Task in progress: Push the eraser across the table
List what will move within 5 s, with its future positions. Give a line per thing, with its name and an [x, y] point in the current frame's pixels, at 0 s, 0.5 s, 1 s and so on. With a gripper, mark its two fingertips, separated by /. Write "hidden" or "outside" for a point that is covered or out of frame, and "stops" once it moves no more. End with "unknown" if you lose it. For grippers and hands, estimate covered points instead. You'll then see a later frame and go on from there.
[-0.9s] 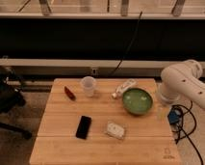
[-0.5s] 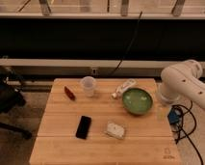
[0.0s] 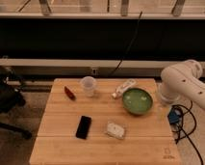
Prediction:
robot's right gripper: [159, 120]/[154, 97] [159, 120]/[154, 97] [154, 121]/[148, 97] [148, 123]/[141, 99] [142, 126]/[134, 102] [135, 130]/[126, 107] [129, 133]/[120, 111] [126, 135]/[117, 113] [125, 137]/[115, 115] [122, 133]/[117, 123] [120, 130]/[119, 128]

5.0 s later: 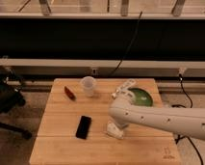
black rectangular eraser: [84, 127] [84, 127] [84, 127] [84, 127] [84, 127] [84, 127] [83, 127] [81, 127] [77, 125] [72, 124] [68, 122]
robot's right gripper: [120, 130]/[119, 128] [119, 130]/[118, 128] [115, 129]/[114, 127] [106, 128]/[105, 126] [101, 130]/[100, 129] [97, 131]/[96, 130] [92, 132]/[91, 130] [88, 132]/[86, 130] [83, 130]/[82, 129] [78, 129]/[76, 127] [72, 128]/[71, 126]

